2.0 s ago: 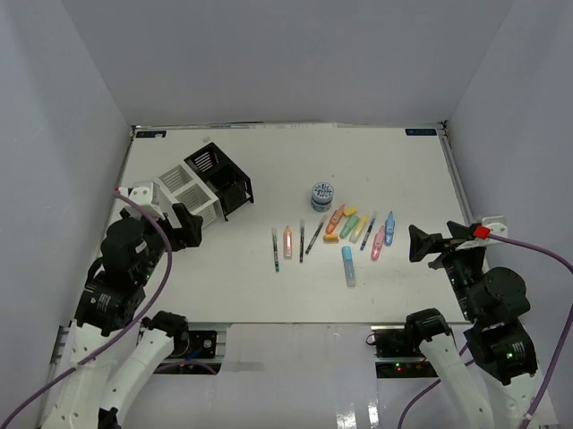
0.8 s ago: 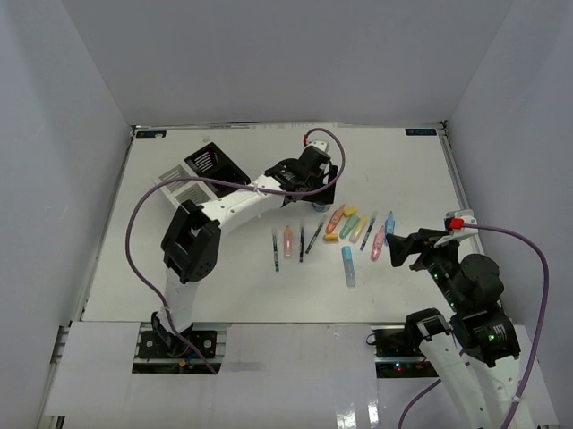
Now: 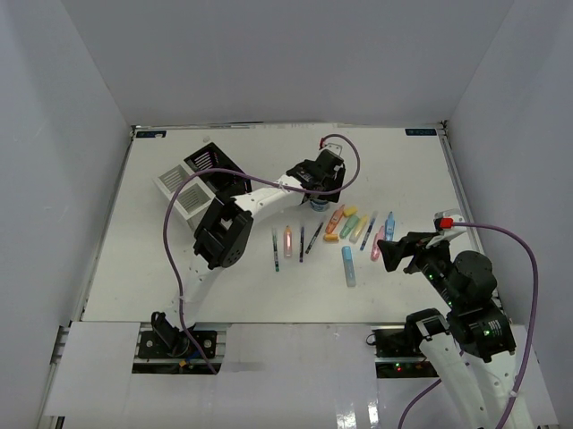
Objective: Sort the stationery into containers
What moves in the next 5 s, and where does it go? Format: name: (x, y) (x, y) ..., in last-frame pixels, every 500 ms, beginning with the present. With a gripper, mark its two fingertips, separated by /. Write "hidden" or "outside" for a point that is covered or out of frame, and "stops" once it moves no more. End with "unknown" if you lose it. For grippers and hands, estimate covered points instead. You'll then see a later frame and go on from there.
round blue jar with patterned lid: (321, 197) (310, 183) (266, 168) (221, 153) (207, 149) (207, 149) (206, 149) (206, 151) (206, 159) (208, 168) (208, 168)
robot's left gripper: (311, 189)/(332, 194) (301, 174)/(321, 180) (184, 121)/(206, 115) (195, 144)/(216, 139) (192, 146)/(212, 142) (192, 147)/(212, 143) (195, 146)/(215, 141) (193, 147)/(213, 143) (195, 157)/(215, 153) (193, 161)/(219, 156) (238, 175)/(266, 174)

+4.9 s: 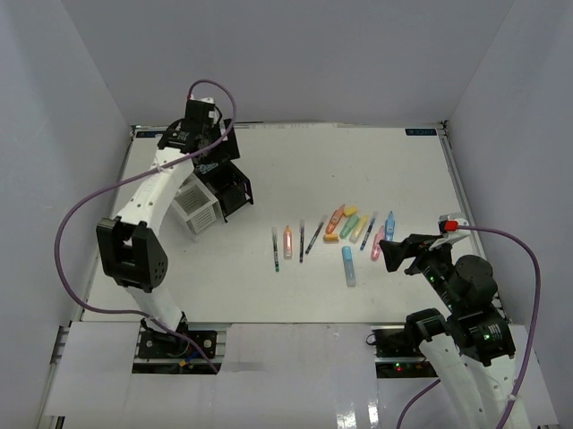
green pen: (275, 249) (275, 249) (276, 248) (276, 247) (270, 241) (239, 203) (221, 181) hidden hidden hidden hidden
robot's left gripper: (208, 161)/(236, 156) (255, 224)/(281, 225) (260, 239)/(276, 238) (265, 237)/(277, 236) (271, 234)/(274, 234) (265, 213)/(267, 213) (174, 145)/(177, 144) (152, 145)/(155, 143) (162, 158)/(164, 157) (155, 165)/(178, 155) (219, 160)/(246, 154)

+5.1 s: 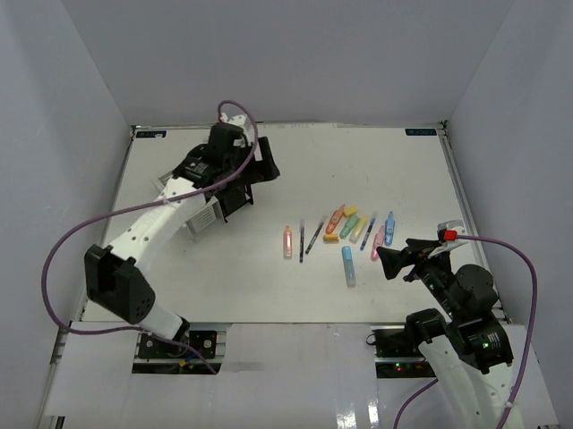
dark purple pen: (302, 240) (302, 240) (302, 240) (302, 240) (305, 232) hidden hidden hidden hidden (176, 183) hidden
robot's left gripper: (250, 177)/(277, 173) (292, 222)/(313, 222) (297, 228)/(309, 228) (299, 227)/(303, 227) (305, 218)/(307, 218) (236, 140)/(238, 139) (149, 134)/(152, 132) (153, 155)/(156, 154) (145, 161)/(167, 149) (152, 149)/(181, 136) (180, 191)/(208, 184)
robot's right gripper: (378, 247)/(406, 239) (378, 247)/(406, 239) (378, 247)/(406, 239) (378, 247)/(406, 239) (378, 247)/(406, 239) (377, 248)/(406, 239) (377, 248)/(406, 239) (377, 248)/(405, 240) (376, 245)/(404, 239) (362, 219)/(388, 221) (358, 241)/(372, 243)

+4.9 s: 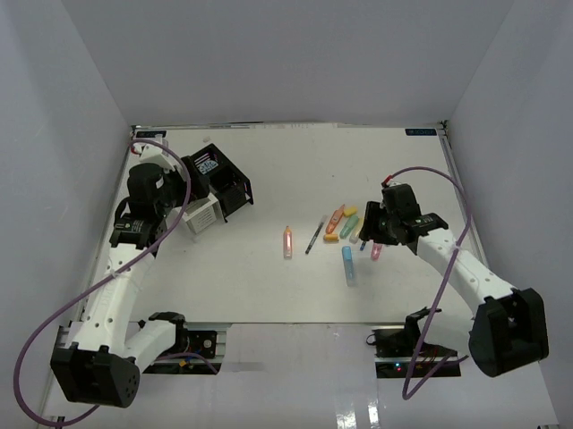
blue pen: (368, 231) (368, 231) (368, 228) (366, 206) (350, 194) (317, 198) (313, 200) (287, 193) hidden hidden hidden
robot's left gripper: (178, 185)/(206, 177) (176, 187)/(204, 180) (174, 188)/(202, 180) (183, 192)/(210, 185) (233, 183)/(253, 177) (291, 192)/(311, 192) (311, 191)/(314, 191) (297, 183)/(299, 183) (188, 152)/(190, 151) (160, 150)/(161, 149) (149, 164)/(171, 155)
robot's right gripper: (360, 236)/(375, 238) (363, 241)/(372, 243) (365, 238)/(370, 240) (370, 233)/(372, 233) (347, 210)/(349, 210) (320, 216)/(321, 215) (315, 216)/(316, 215) (310, 222)/(333, 209) (325, 224)/(350, 216) (328, 229)/(354, 221) (322, 235)/(350, 229)

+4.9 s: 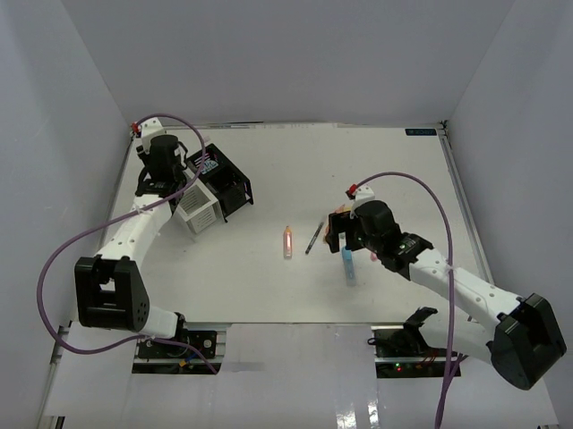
black pen: (315, 235) (315, 235) (315, 235) (315, 234) (315, 231) (315, 227) (303, 223) (296, 219) (274, 196) hidden hidden
robot's left gripper: (155, 163)/(165, 158) (146, 159)/(175, 147) (167, 159)/(196, 151) (170, 159)/(199, 151) (178, 160)/(206, 153) (233, 181)/(252, 176) (283, 206)/(304, 207) (300, 209)/(303, 209) (286, 197)/(288, 197) (182, 140)/(185, 140) (157, 156)/(160, 155)
robot's right gripper: (326, 238)/(353, 230) (313, 233)/(340, 230) (306, 235)/(321, 234) (307, 236)/(319, 236) (313, 232)/(315, 232) (310, 226)/(312, 225) (295, 221)/(297, 220) (295, 221)/(297, 220) (294, 223)/(319, 211) (312, 229)/(338, 218) (313, 241)/(340, 228)

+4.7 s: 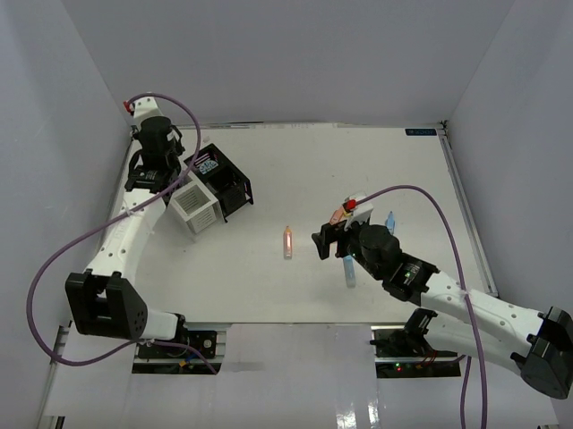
light blue highlighter with clear cap: (348, 266) (348, 266) (348, 266) (348, 266) (348, 266) (348, 266) (348, 266) (350, 266) (348, 258) (330, 233) (324, 227)
robot's left gripper: (161, 139)/(164, 138) (160, 163)/(163, 162) (152, 169)/(178, 157) (176, 158)/(203, 149) (197, 187)/(223, 180) (198, 192)/(223, 185) (198, 191)/(223, 184) (197, 191)/(223, 184) (230, 195)/(254, 191) (302, 211)/(325, 214) (320, 216)/(332, 218)
robot's right gripper: (313, 234)/(339, 223) (314, 240)/(340, 228) (321, 239)/(349, 228) (335, 245)/(365, 237) (347, 249)/(378, 247) (350, 252)/(379, 251) (344, 258)/(368, 256) (343, 266)/(358, 264) (342, 261)/(350, 259) (324, 230)/(331, 226) (320, 225)/(327, 222)

